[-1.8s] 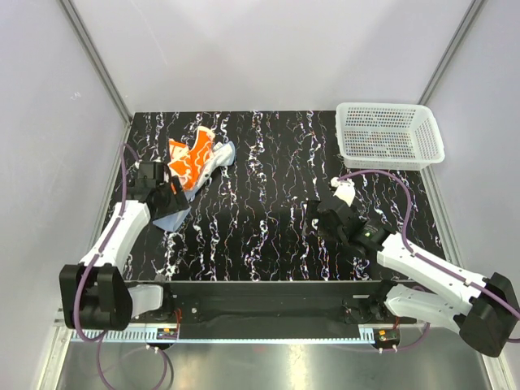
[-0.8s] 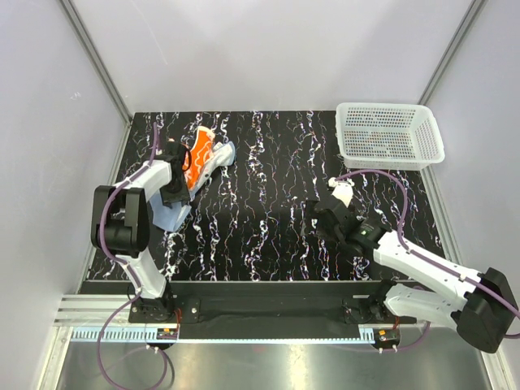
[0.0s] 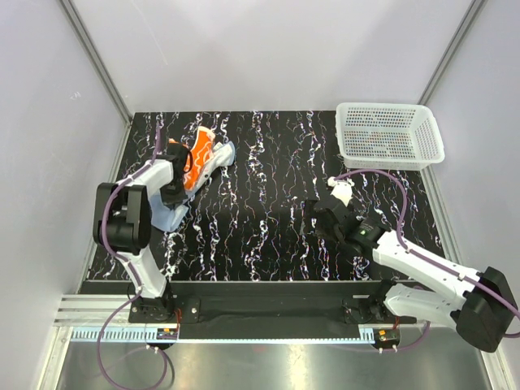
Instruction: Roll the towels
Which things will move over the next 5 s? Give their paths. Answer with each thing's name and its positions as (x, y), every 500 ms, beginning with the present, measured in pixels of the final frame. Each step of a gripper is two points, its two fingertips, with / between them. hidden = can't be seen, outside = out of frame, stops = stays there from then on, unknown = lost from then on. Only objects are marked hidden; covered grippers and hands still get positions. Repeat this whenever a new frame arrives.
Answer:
blue bear towel: (193, 188) (138, 159) (160, 160) (240, 165) (268, 223) (270, 238) stops
orange patterned towel: (191, 158) (192, 169) (192, 175) stops
robot's left gripper: (172, 208)/(172, 208) (117, 99)/(117, 99) (159, 76)/(159, 76) (241, 105)/(241, 105) (201, 184)/(214, 177) (177, 218)/(197, 203) (193, 235)/(212, 224) (198, 235)/(215, 225) (210, 229)/(210, 229) (203, 232)/(217, 226) (213, 229)/(213, 229)
robot's right gripper: (302, 223)/(329, 226) (307, 226)/(334, 228) (315, 226)/(342, 230) (331, 202)/(361, 211) (329, 203)/(358, 211) (309, 216)/(337, 221) (317, 200)/(340, 206) (323, 203)/(337, 207) (325, 201)/(325, 201) (332, 203)/(332, 203) (337, 208)/(337, 208)

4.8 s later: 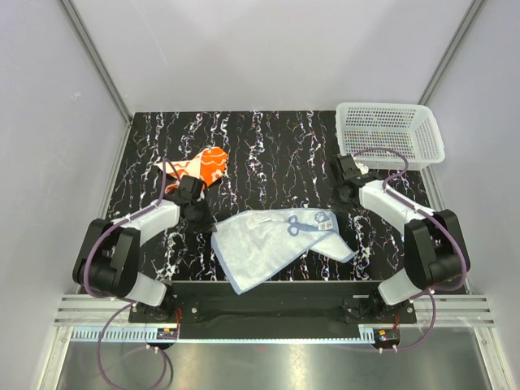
blue bear towel: (273, 243) (273, 235) (283, 218) (283, 207) (284, 188) (284, 188) (284, 188) (284, 190) (283, 194) (285, 198) (285, 198)
robot's left gripper: (214, 230)/(215, 230) (206, 205)/(206, 205) (203, 198)/(203, 198) (216, 181)/(216, 181) (210, 163)/(226, 159) (193, 174)/(217, 169) (205, 191)/(225, 187) (218, 185)/(219, 184) (211, 174)/(216, 173) (200, 212)/(219, 206) (204, 223)/(220, 217)
robot's right gripper: (334, 210)/(334, 210) (346, 202)/(346, 202) (353, 199)/(353, 199) (343, 178)/(343, 178) (334, 161)/(342, 164) (338, 156)/(359, 165) (332, 204)/(350, 213) (333, 220)/(336, 221) (343, 227)/(343, 227) (338, 227)/(357, 235) (342, 215)/(362, 225)

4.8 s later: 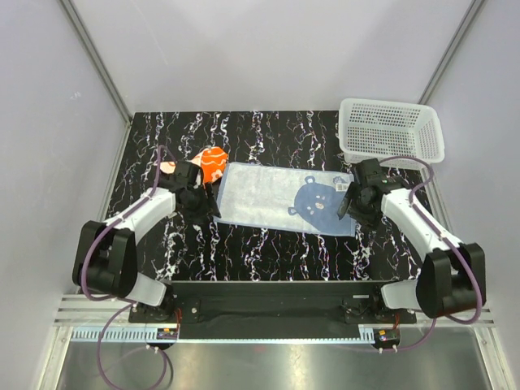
blue bear towel: (285, 198) (285, 198) (282, 202) (279, 206) (277, 207) (276, 209) (280, 220) (282, 222) (282, 218) (282, 214) (281, 211)
robot's left gripper: (203, 221)/(219, 215) (209, 221)/(220, 216) (220, 219)/(220, 219) (206, 225)/(206, 225) (203, 228)/(203, 228) (203, 227)/(203, 227) (203, 234)/(203, 234) (208, 223)/(208, 223) (211, 198)/(211, 198) (213, 192)/(213, 192) (209, 189)/(217, 186)
robot's right gripper: (341, 218)/(361, 227) (342, 216)/(361, 225) (337, 217)/(355, 227) (336, 232)/(352, 243) (341, 236)/(345, 239) (345, 237)/(345, 237) (353, 235)/(353, 235) (349, 230)/(349, 230) (346, 213)/(346, 213) (350, 209)/(350, 209) (342, 198)/(352, 203)

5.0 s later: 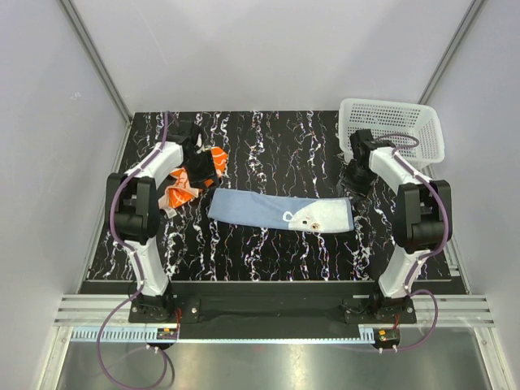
blue bear towel: (281, 211) (281, 211) (281, 211) (283, 213) (285, 212) (285, 212) (290, 213) (287, 212) (274, 210) (264, 210) (259, 211)
robot's left gripper: (207, 188)/(218, 184) (193, 189)/(215, 182) (195, 196)/(218, 192) (200, 197)/(223, 193) (202, 197)/(225, 193) (203, 197)/(226, 193) (203, 198)/(226, 195) (201, 214)/(223, 211) (198, 211)/(220, 206) (195, 209)/(216, 203) (194, 209)/(216, 203)
robot's right gripper: (342, 196)/(353, 202) (356, 193)/(375, 203) (344, 221)/(357, 230) (351, 233)/(356, 238) (353, 228)/(360, 234) (353, 226)/(360, 232) (359, 231)/(359, 231) (348, 202)/(348, 202) (292, 181)/(292, 181) (256, 188)/(256, 188) (240, 199)/(240, 199)

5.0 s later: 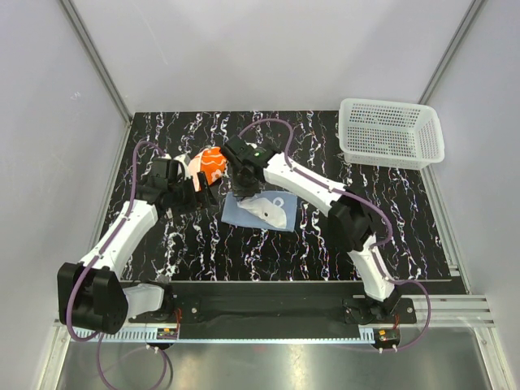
blue bear towel: (259, 210) (256, 211) (256, 211) (256, 211) (256, 211) (259, 215) (257, 226) stops
robot's left gripper: (194, 209)/(216, 203) (192, 209)/(214, 203) (187, 208)/(210, 201) (206, 207)/(225, 203) (217, 210)/(234, 208) (227, 218)/(227, 218) (215, 235)/(223, 233) (212, 216)/(229, 213) (219, 219)/(235, 216) (216, 217)/(231, 214) (216, 212)/(231, 210)
robot's right gripper: (240, 199)/(240, 199) (219, 211)/(233, 211) (222, 196)/(245, 197) (271, 217)/(284, 221) (278, 224)/(293, 228) (288, 232)/(291, 232) (308, 249)/(319, 251) (292, 224)/(300, 226) (279, 214)/(282, 215) (279, 215)/(282, 216) (286, 225)/(289, 227)

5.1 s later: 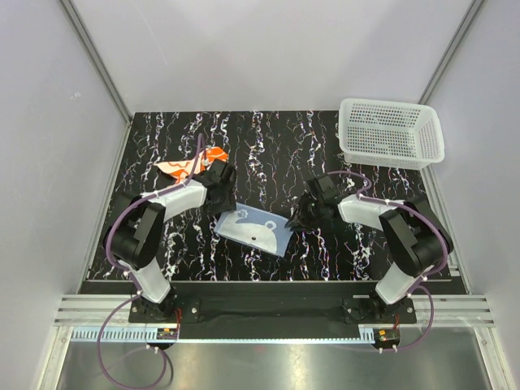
robot's left gripper: (215, 212)/(230, 209) (192, 184)/(220, 179) (231, 205)/(252, 205) (248, 193)/(271, 196) (262, 241)/(281, 252) (271, 243)/(289, 253) (268, 247)/(281, 254) (277, 249)/(279, 249) (269, 254)/(270, 254) (266, 257)/(267, 257) (261, 256)/(261, 256)
robot's right gripper: (287, 226)/(291, 229) (289, 215)/(298, 219) (297, 213)/(319, 222) (306, 214)/(328, 224) (328, 217)/(350, 232) (329, 219)/(352, 234) (327, 218)/(350, 233) (323, 218)/(346, 232) (296, 225)/(316, 236) (279, 231)/(291, 238) (286, 236)/(286, 236)

